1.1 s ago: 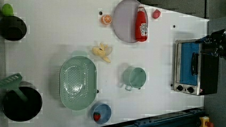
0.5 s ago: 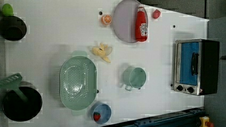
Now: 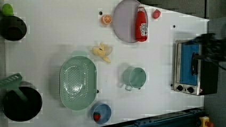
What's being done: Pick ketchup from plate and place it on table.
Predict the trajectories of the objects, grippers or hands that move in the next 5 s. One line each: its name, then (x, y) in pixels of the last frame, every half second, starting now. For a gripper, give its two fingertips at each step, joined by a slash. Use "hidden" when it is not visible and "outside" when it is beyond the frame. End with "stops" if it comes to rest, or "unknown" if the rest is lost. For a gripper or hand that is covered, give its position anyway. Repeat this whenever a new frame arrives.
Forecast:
red ketchup bottle: (141, 24) (141, 24) (141, 24) (141, 24) (141, 23) (141, 21) (154, 21) (172, 20) (189, 23) (196, 41) (183, 50)
black robot gripper: (185, 43)/(194, 57) (151, 47)/(162, 54) (145, 37)/(157, 42) (142, 29)/(154, 32) (139, 28)/(147, 30) (135, 27)/(140, 28) (146, 26)/(151, 27) (163, 26)/(168, 26) (179, 28)/(184, 29) (186, 47)/(192, 47) (174, 55)/(179, 56)

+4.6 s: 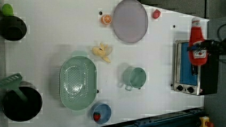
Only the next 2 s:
red ketchup bottle: (197, 43) (181, 51) (165, 59) (153, 64) (149, 64)
black robot gripper: (187, 49)/(193, 49) (172, 56)/(177, 57) (157, 63)/(162, 64) (150, 65)/(158, 68) (163, 56)/(173, 62)

